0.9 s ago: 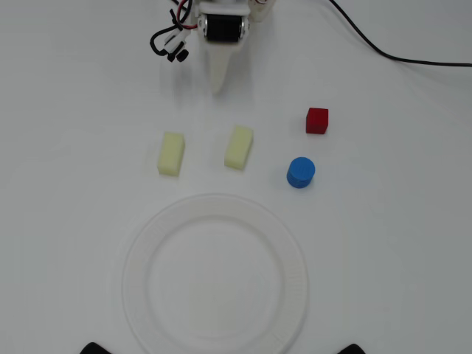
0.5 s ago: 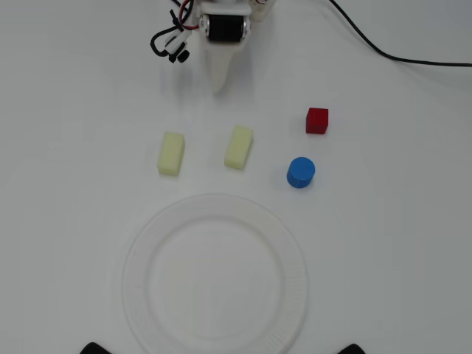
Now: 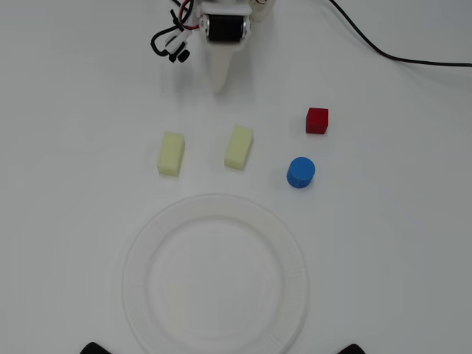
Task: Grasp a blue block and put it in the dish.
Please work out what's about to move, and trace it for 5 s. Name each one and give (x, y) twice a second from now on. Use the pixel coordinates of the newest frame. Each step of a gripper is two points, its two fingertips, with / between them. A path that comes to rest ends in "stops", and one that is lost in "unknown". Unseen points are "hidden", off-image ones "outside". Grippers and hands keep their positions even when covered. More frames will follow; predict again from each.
blue cylindrical block: (301, 173) (301, 173) (301, 173) (301, 173) (301, 173) (300, 172) (296, 168) (283, 138) (240, 153) (218, 229) (214, 250)
gripper: (220, 88)/(220, 88) (243, 74)/(243, 74) (280, 108)/(300, 143) (299, 134)/(324, 177) (299, 145)/(329, 184) (289, 161)/(320, 194) (287, 163)/(294, 172) (282, 140)/(289, 147) (228, 160)/(234, 162) (212, 243)/(215, 249) (210, 253)/(213, 261)

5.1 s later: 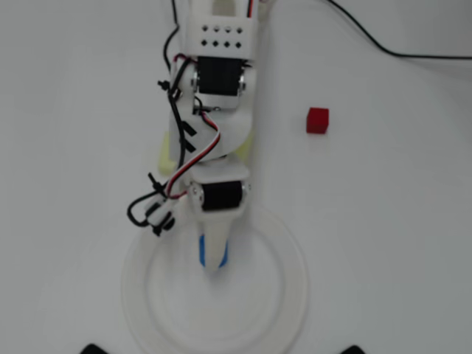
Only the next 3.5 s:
blue cylindrical block: (213, 251) (208, 291) (212, 344) stops
gripper: (208, 253)/(211, 262) (206, 237)/(216, 273) (227, 127)/(246, 157) (211, 87)/(216, 105) (233, 85)/(237, 114) (238, 83)/(239, 85) stops

